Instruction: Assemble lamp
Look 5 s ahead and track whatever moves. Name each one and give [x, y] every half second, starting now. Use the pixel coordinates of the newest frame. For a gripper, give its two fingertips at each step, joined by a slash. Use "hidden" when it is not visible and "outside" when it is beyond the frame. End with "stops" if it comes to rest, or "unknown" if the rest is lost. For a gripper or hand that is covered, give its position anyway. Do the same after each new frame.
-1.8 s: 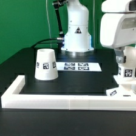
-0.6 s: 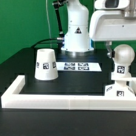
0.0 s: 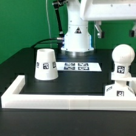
white lamp shade: [46, 65] [46, 65] [46, 65] [46, 65] [46, 65] [46, 65] [46, 65] [46, 65] [47, 65] [45, 63] [53, 59]
gripper: [105, 39]/[130, 38] [85, 34]/[109, 34] [85, 37]/[109, 36] [60, 39]/[82, 39] [50, 38]/[71, 38] [49, 41]/[69, 40] [48, 48]/[67, 47] [46, 52]/[65, 52] [50, 54]/[59, 54] [54, 54]/[55, 54] [62, 50]/[64, 50]

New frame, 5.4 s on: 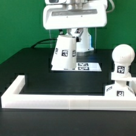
white lamp shade: [65, 53] [76, 45] [80, 44] [96, 30] [111, 22] [119, 26] [122, 33] [124, 40] [123, 52] [122, 57] [122, 63]
gripper: [75, 42]/[77, 42] [86, 34]/[88, 34] [90, 33]/[91, 32] [103, 20]/[105, 19] [123, 7]/[125, 7] [133, 15]/[135, 15] [132, 17]/[134, 17] outside [135, 37]/outside [134, 44]/outside [128, 44]/outside

